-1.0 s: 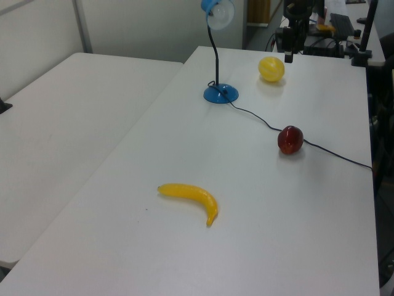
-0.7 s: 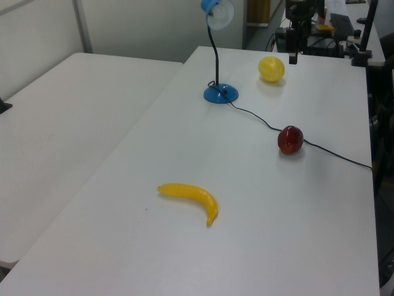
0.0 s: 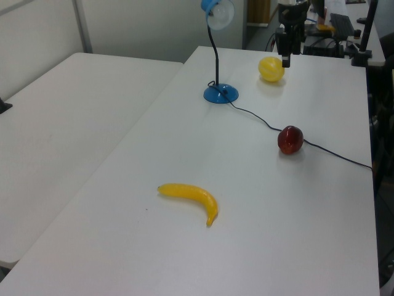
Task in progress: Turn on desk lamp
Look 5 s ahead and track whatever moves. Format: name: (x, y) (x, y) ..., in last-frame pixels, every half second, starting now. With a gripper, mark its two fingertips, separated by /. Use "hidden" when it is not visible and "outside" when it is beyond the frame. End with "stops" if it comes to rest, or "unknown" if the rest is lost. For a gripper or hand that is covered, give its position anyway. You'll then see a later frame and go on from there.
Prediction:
gripper: (295, 55)/(286, 66) (269, 58)/(262, 63) (242, 70)/(242, 71) (232, 79)/(231, 79) (228, 82)/(228, 82) (228, 88)/(228, 88) (226, 88)/(226, 88) stops

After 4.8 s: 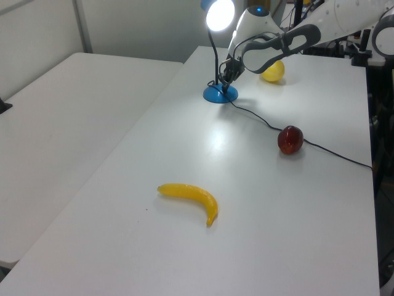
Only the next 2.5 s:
gripper: (224, 89)/(224, 89) (224, 89)/(224, 89) (227, 79)/(227, 79) (247, 69)/(247, 69) (281, 62)/(273, 68) (300, 56)/(292, 67)

